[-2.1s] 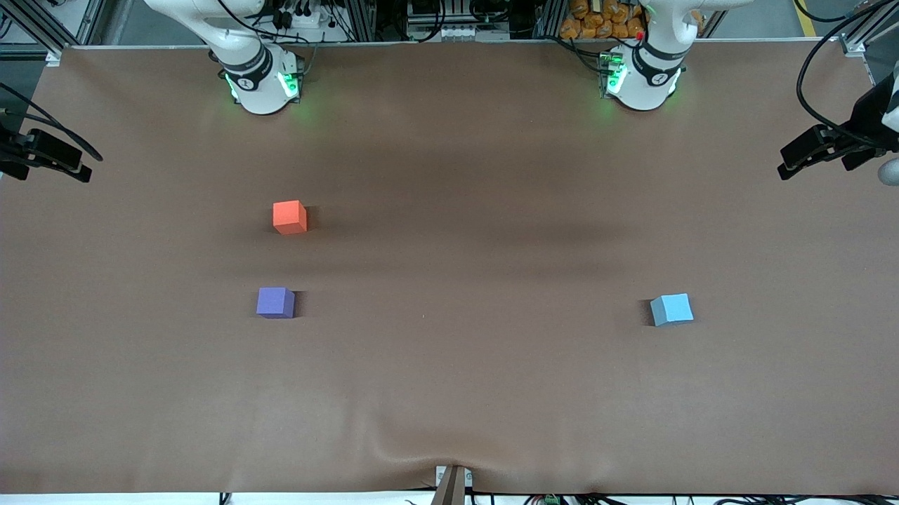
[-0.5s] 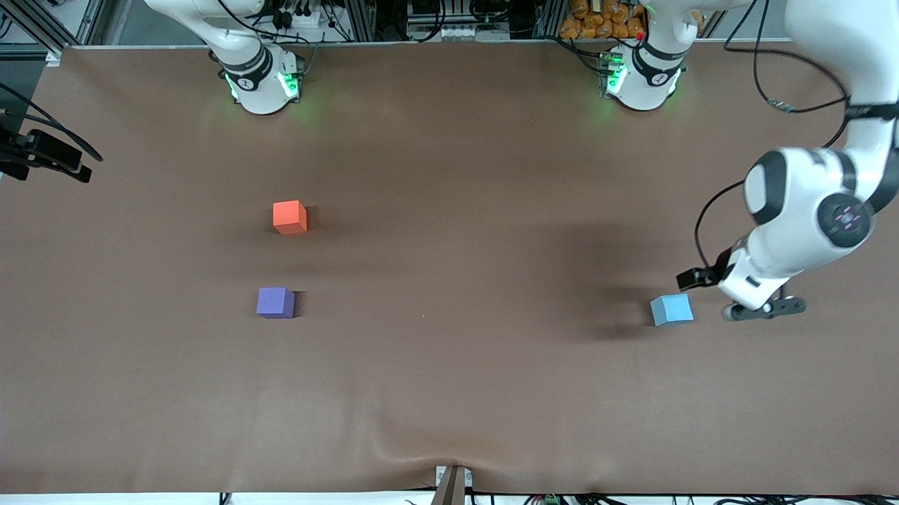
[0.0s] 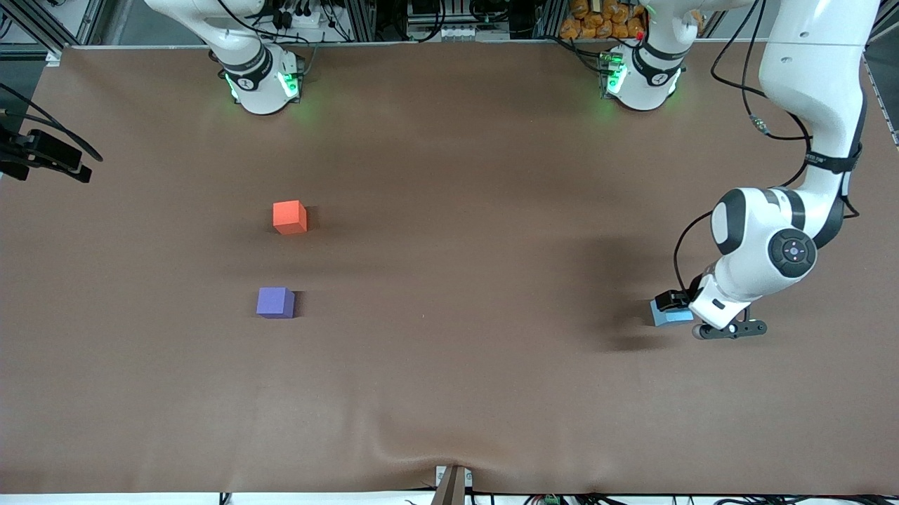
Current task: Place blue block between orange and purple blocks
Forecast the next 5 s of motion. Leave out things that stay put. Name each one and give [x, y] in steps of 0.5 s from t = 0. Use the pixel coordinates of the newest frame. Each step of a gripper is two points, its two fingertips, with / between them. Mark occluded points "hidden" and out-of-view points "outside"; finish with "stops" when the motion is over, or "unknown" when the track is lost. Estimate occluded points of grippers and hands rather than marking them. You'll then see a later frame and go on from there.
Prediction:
blue block: [671, 310] [671, 310] [644, 313] [559, 288] [484, 262] [465, 256] [454, 252] [454, 252] [454, 252] hidden hidden
robot's left gripper: [662, 308]/[701, 305] [655, 310]/[693, 308] [641, 311]/[663, 312] [547, 297]/[568, 301] [460, 258]/[482, 260] [447, 253]/[467, 253] [437, 252]/[467, 253] [476, 273]/[520, 268] [632, 271]/[684, 260] [763, 251]/[821, 245] [770, 228]/[828, 223]
robot's right gripper: [29, 175]/[87, 177] [29, 175]/[87, 177] [32, 177]/[90, 179] [34, 178]/[92, 180] [38, 180]/[96, 182] [59, 198]/[116, 198] [156, 235]/[201, 229] [256, 263]/[298, 253] [363, 274]/[402, 268] [422, 256]/[459, 254] [445, 246]/[481, 242]

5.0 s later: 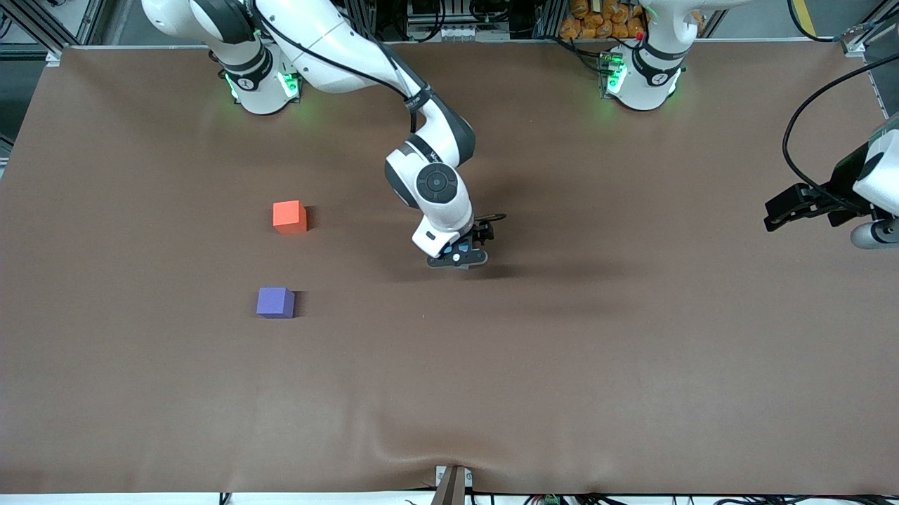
blue block: hidden [454, 252] [392, 252] [326, 252] [286, 254] [274, 256] stops
robot's right gripper: [445, 246]/[481, 242] [444, 257]/[465, 256] [408, 272]/[429, 275] [307, 264]/[329, 265] [267, 248]/[289, 246] [262, 258]/[283, 256] [266, 262]/[289, 259] [243, 255]/[281, 252] [138, 225]/[185, 225] [67, 180]/[120, 179] [53, 165]/[110, 164]

